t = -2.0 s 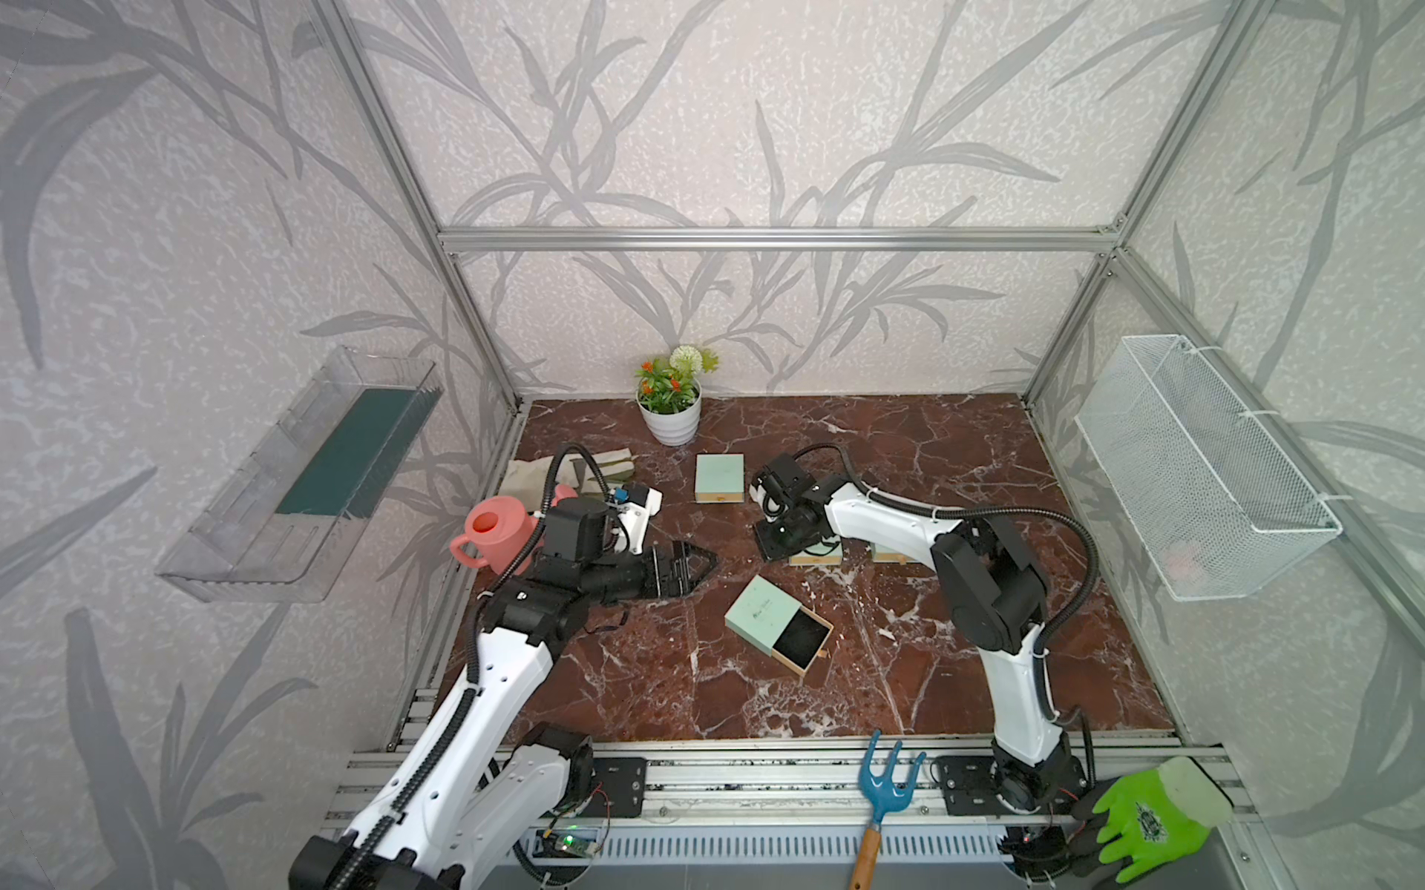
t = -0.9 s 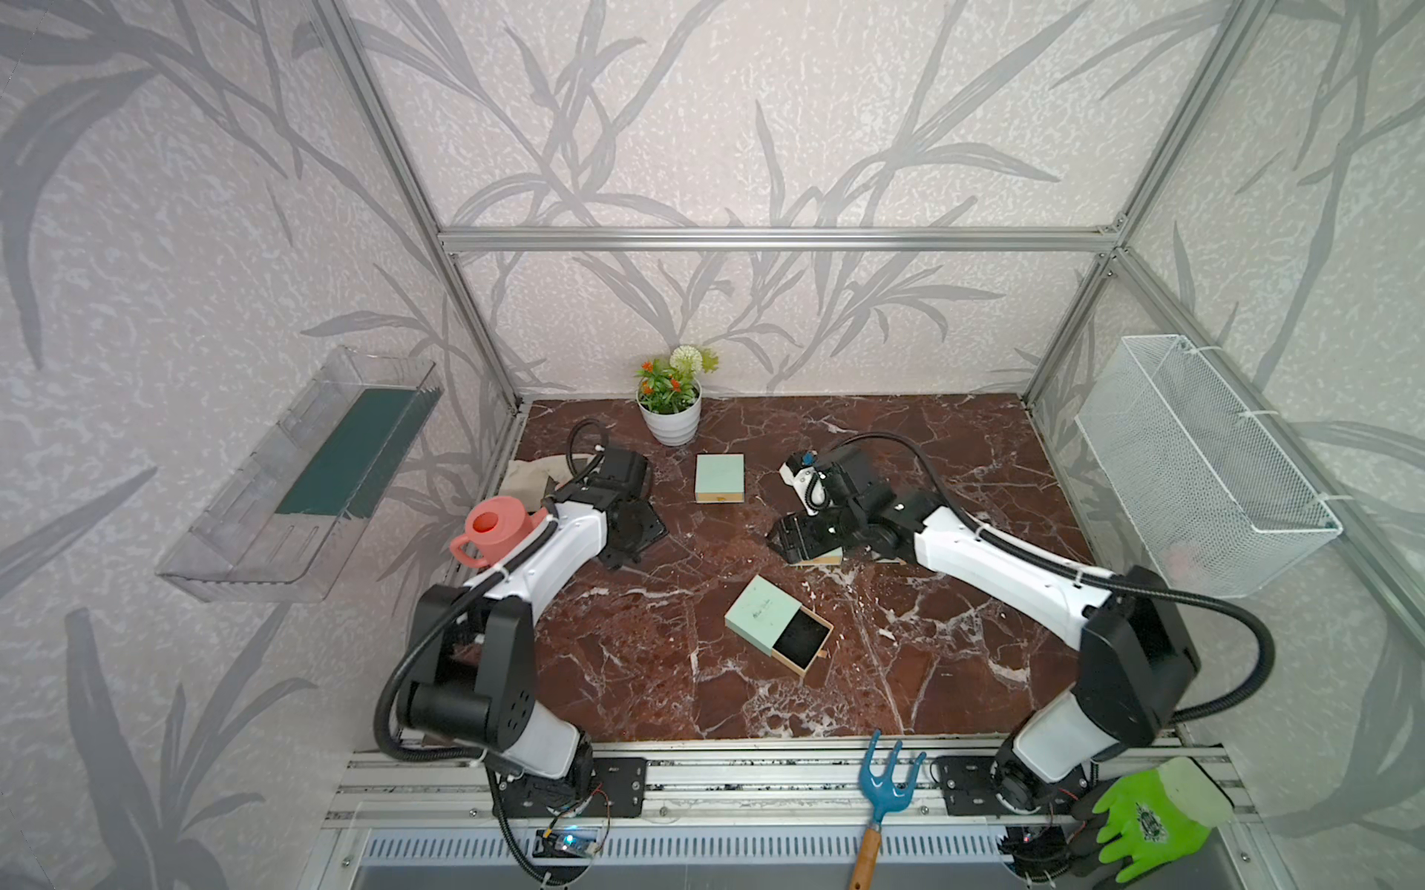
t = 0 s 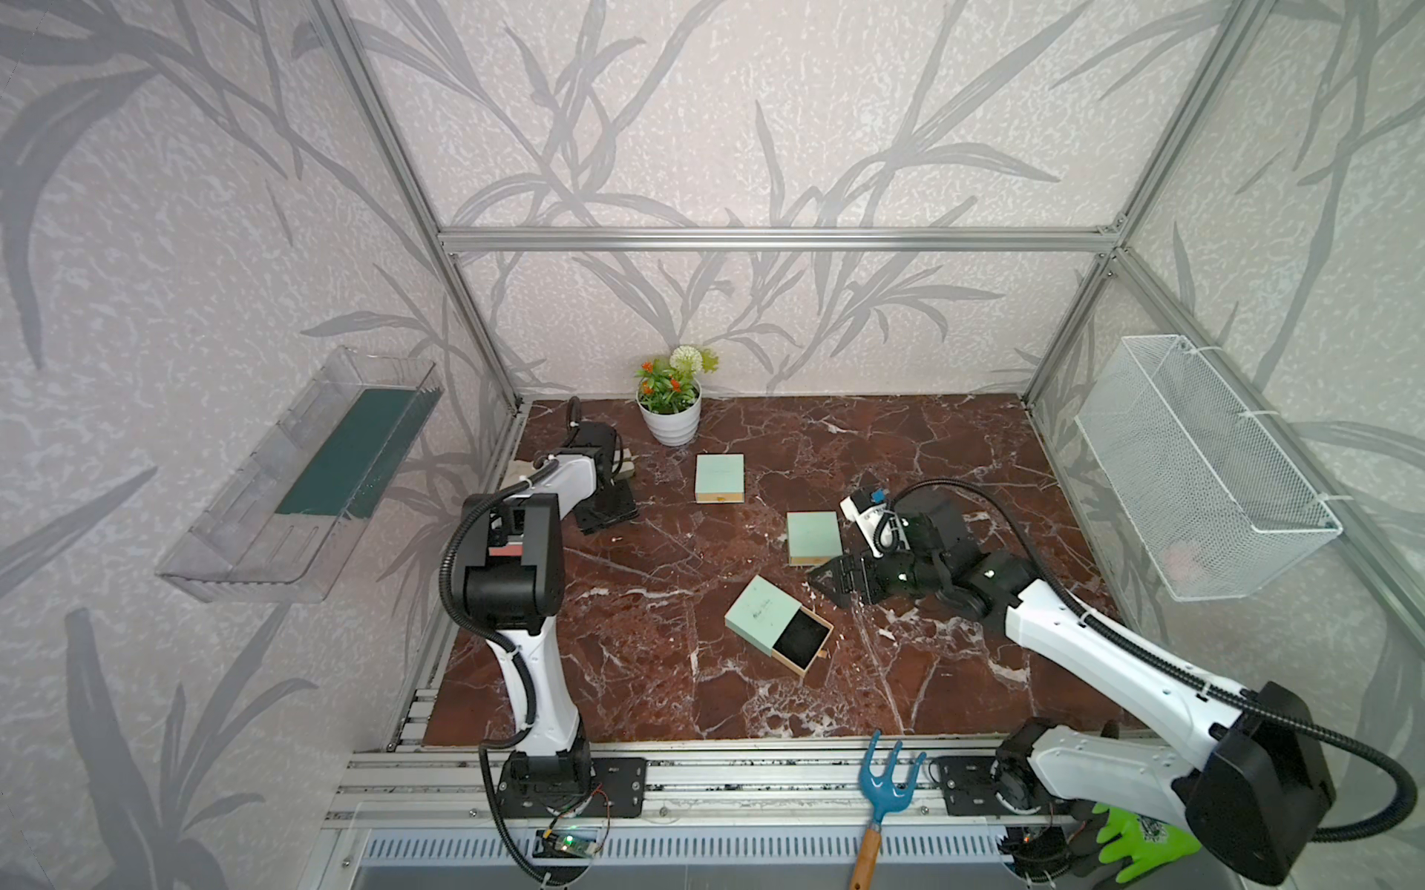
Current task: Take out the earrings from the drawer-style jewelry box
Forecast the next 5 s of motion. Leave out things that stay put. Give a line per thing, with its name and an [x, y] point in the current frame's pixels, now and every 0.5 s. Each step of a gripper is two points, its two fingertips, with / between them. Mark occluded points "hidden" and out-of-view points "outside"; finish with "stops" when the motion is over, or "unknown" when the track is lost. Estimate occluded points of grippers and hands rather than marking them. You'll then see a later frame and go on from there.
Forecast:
robot's left gripper: [600, 525]/[627, 515] [611, 529]/[634, 520] [614, 544]/[635, 536] [621, 548]/[636, 544] [625, 547]/[634, 545] [627, 546]/[632, 545] [630, 546]/[634, 545] [646, 543]/[650, 542] [706, 535]/[710, 535] [766, 555]/[770, 556] [772, 555]/[776, 556]
robot's right gripper: [809, 579]/[849, 563] [807, 582]/[846, 567] [808, 588]/[847, 573] [808, 588]/[847, 574] [809, 589]/[848, 575] [809, 589]/[849, 575] [809, 589]/[849, 576] [815, 582]/[855, 570] [854, 554]/[893, 552] stops

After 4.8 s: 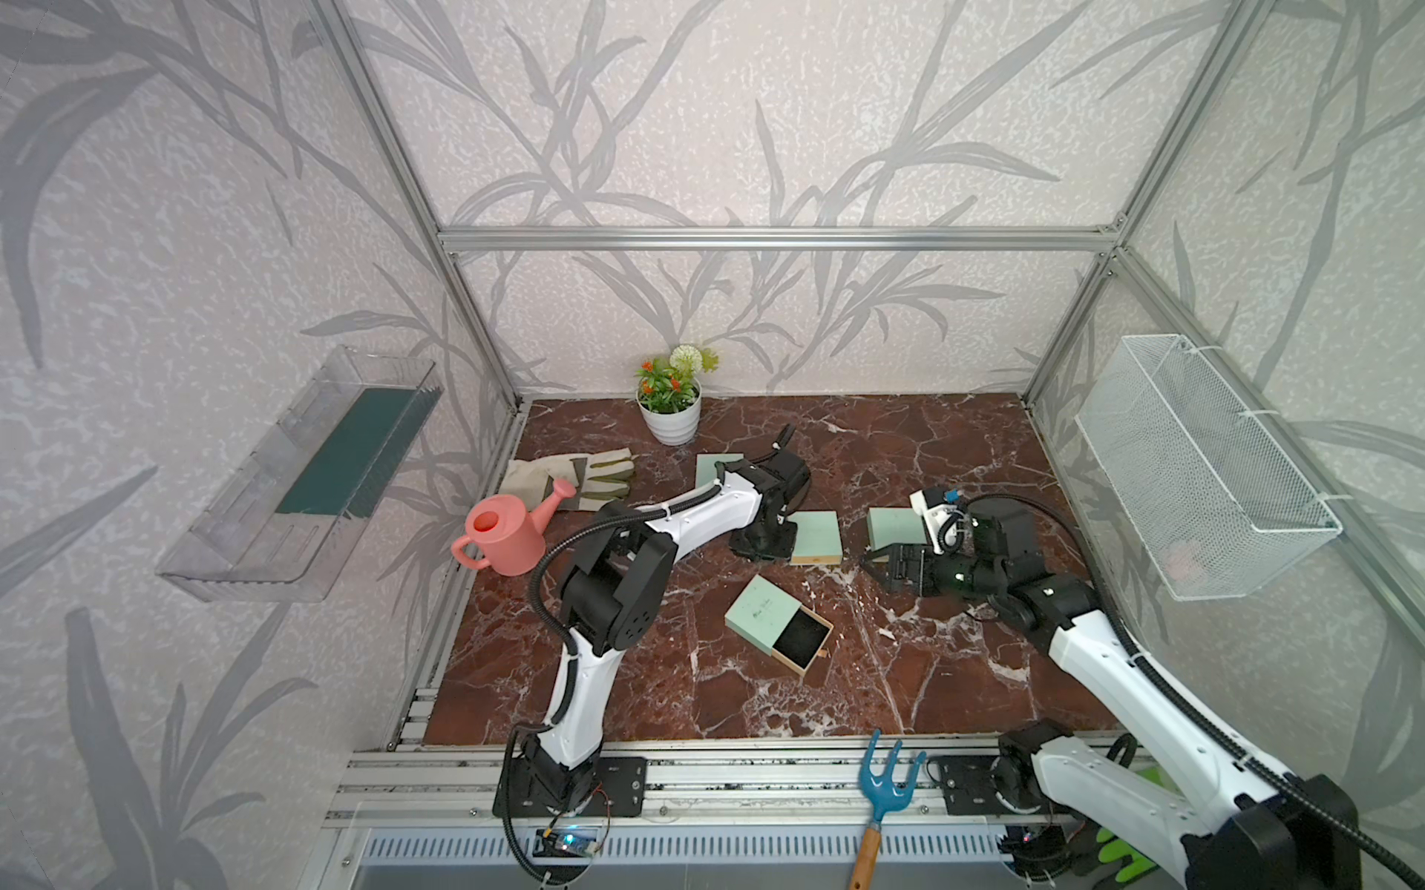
robot's left gripper: [769, 559]/[772, 560] [773, 555]/[776, 556] [771, 556]/[777, 558] [768, 559]/[776, 560] [765, 556]/[778, 559] [712, 556]/[760, 549] [727, 588]/[768, 569] [744, 603]/[785, 585] [748, 607]/[789, 590] [739, 602]/[782, 584] [703, 615]/[742, 589]
robot's right gripper: [861, 561]/[900, 560] [862, 562]/[901, 561] [862, 563]/[902, 562] [862, 564]/[902, 564] [864, 567]/[905, 568] [851, 606]/[883, 601] [841, 655]/[847, 654] [827, 647]/[832, 647] [803, 642]/[807, 642] [793, 634]/[799, 634] [801, 622]/[841, 613]

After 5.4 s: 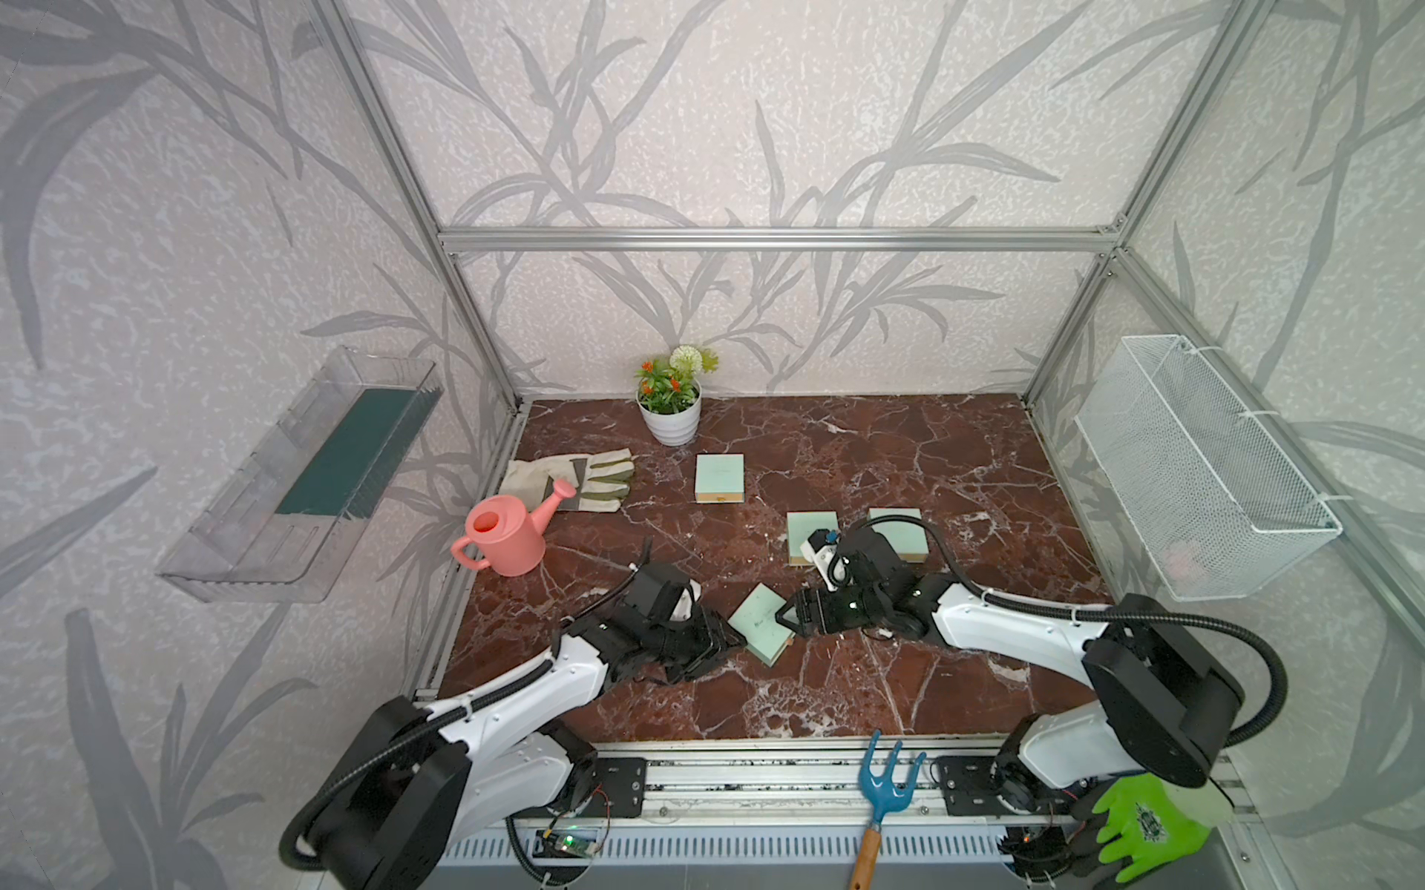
mint green drawer-style jewelry box: [764, 623] [751, 615] [738, 606] [730, 595] [725, 576] [733, 556] stops
robot's left gripper: [726, 658]/[745, 642] [736, 644]/[747, 634] [706, 618]/[719, 608] [697, 585]/[711, 575] [697, 562]/[710, 553] [707, 542]/[720, 533] [702, 536]/[714, 527] [671, 510]/[696, 492] [665, 481]/[699, 461] [684, 481]/[710, 466] [696, 483]/[716, 470]
robot's right gripper: [777, 617]/[808, 611] [771, 618]/[794, 614] [751, 615]/[771, 612] [736, 597]/[755, 595] [731, 578]/[750, 576] [739, 554]/[758, 554] [739, 549]/[760, 549] [741, 519]/[775, 518] [730, 469]/[762, 474] [724, 467]/[750, 476] [714, 463]/[738, 473]

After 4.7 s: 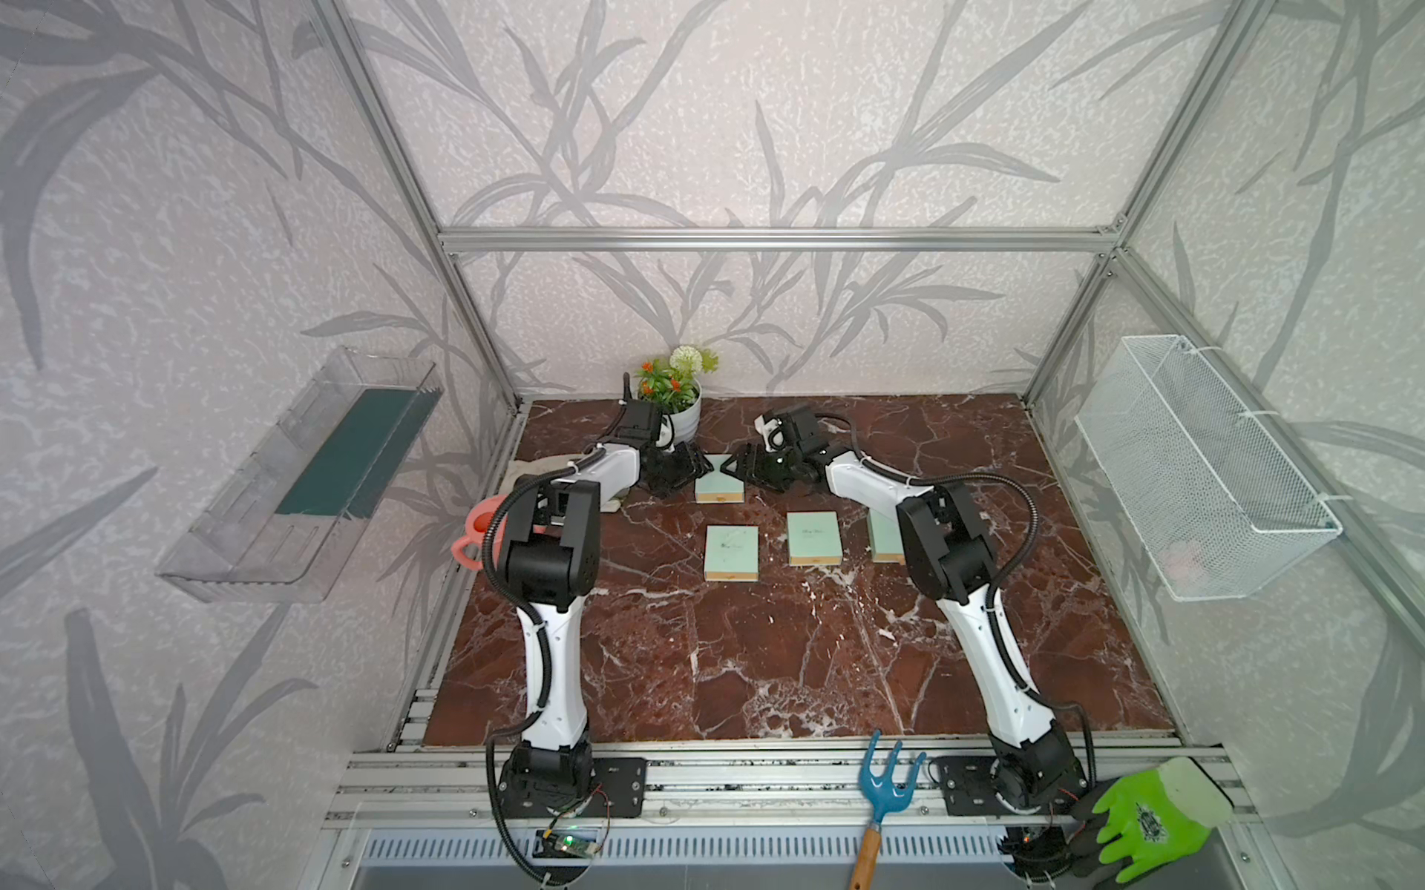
mint green drawer-style jewelry box: [719, 478] [712, 483] [694, 497] [668, 519] [667, 564] [668, 611] [681, 642] [712, 654] stops
robot's left gripper: [687, 482]/[711, 467] [695, 483]/[712, 469] [670, 503]/[689, 488] [643, 524]/[663, 507] [625, 569]/[646, 549] [638, 621]/[662, 602] [653, 662]/[679, 646] [693, 659]/[723, 652] [674, 633]/[706, 623] [686, 604]/[700, 598] [694, 613]/[701, 610]
robot's right gripper: [721, 466]/[746, 477] [713, 463]/[736, 474] [686, 478]/[709, 485] [657, 499]/[682, 502] [632, 536]/[657, 534] [652, 592]/[678, 588] [672, 637]/[698, 631] [718, 641]/[746, 636] [718, 629]/[747, 619] [749, 691]/[752, 689] [743, 706]/[746, 705]

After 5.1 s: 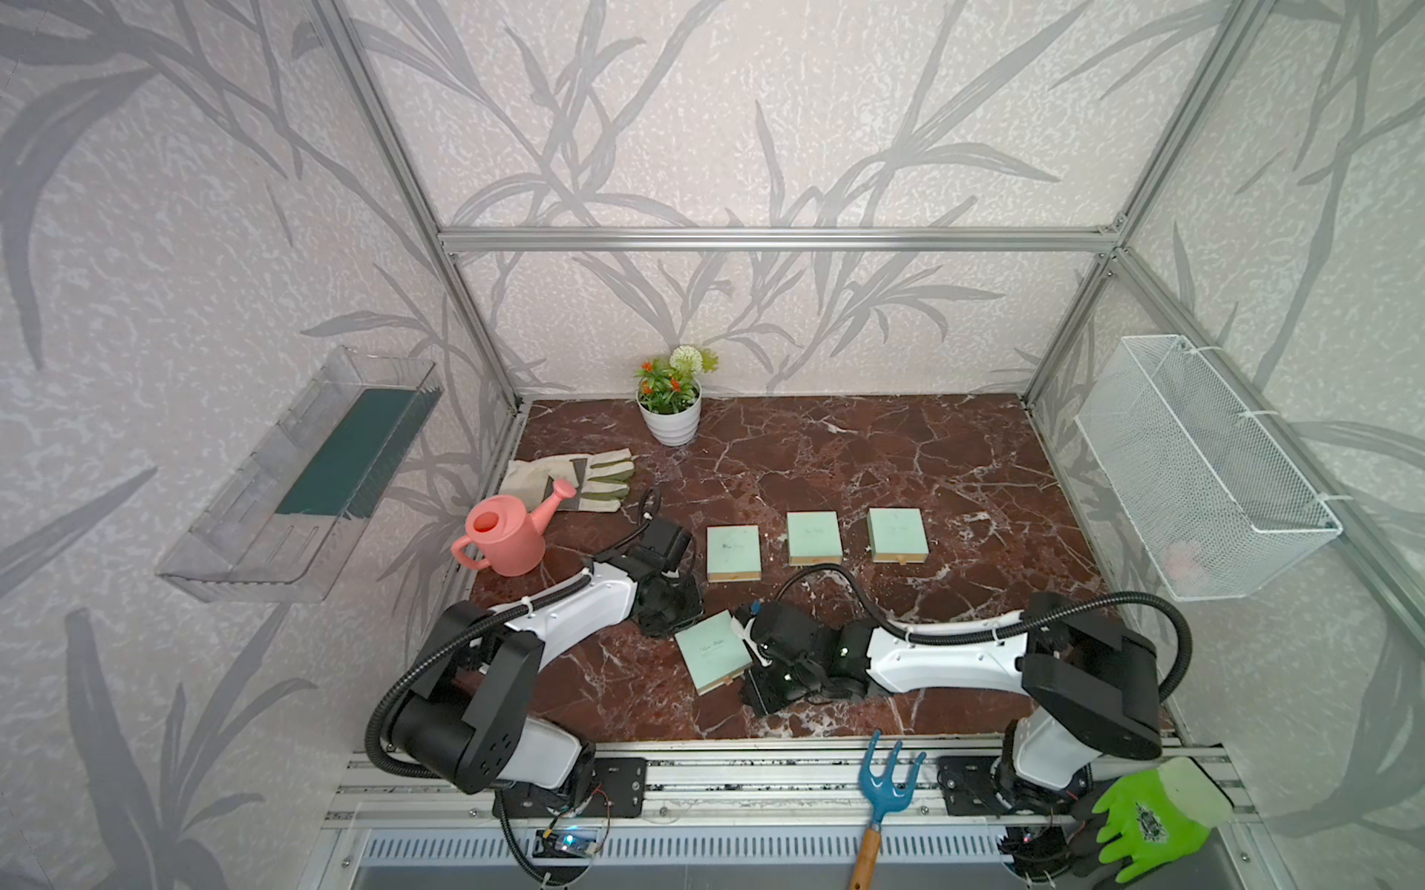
robot's left gripper: [692, 622]/[698, 619] [683, 649]/[690, 646] [681, 623]/[689, 621] [728, 636]/[729, 636] [722, 663]/[723, 662] stops
robot's right gripper: [740, 699]/[743, 698] [747, 671]/[749, 670] [761, 670]/[775, 665] [752, 657]/[771, 655] [747, 657]/[759, 657] [745, 653]/[747, 653] [753, 657]/[754, 657] [767, 653]/[769, 653] [781, 651]/[782, 651] stops

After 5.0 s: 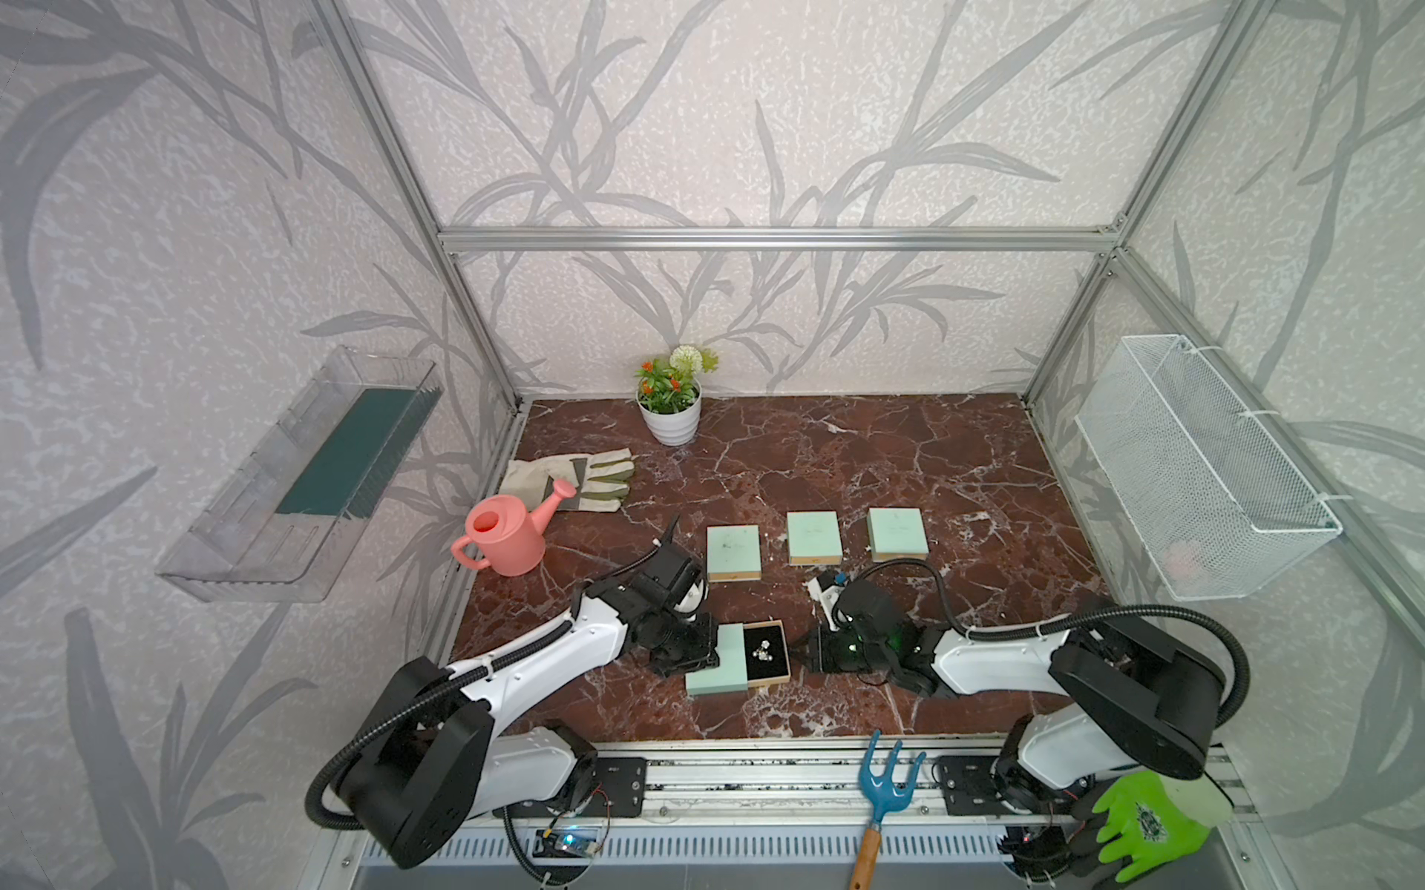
robot's left gripper: [716, 663]/[717, 662] [714, 658]/[715, 658] [743, 626]/[760, 630] [754, 646]/[770, 655] [755, 643]/[771, 652] [755, 643]/[769, 650] [759, 645]/[768, 650] [762, 637]/[770, 640] [728, 602]/[738, 604] [680, 539]/[689, 538] [682, 540]/[690, 539]
robot's right gripper: [790, 649]/[792, 649] [788, 649]/[795, 649] [799, 625]/[827, 623] [829, 621]/[867, 613] [844, 619]/[883, 612] [847, 622]/[884, 619] [846, 625]/[883, 624] [845, 621]/[881, 623] [842, 617]/[878, 617] stops

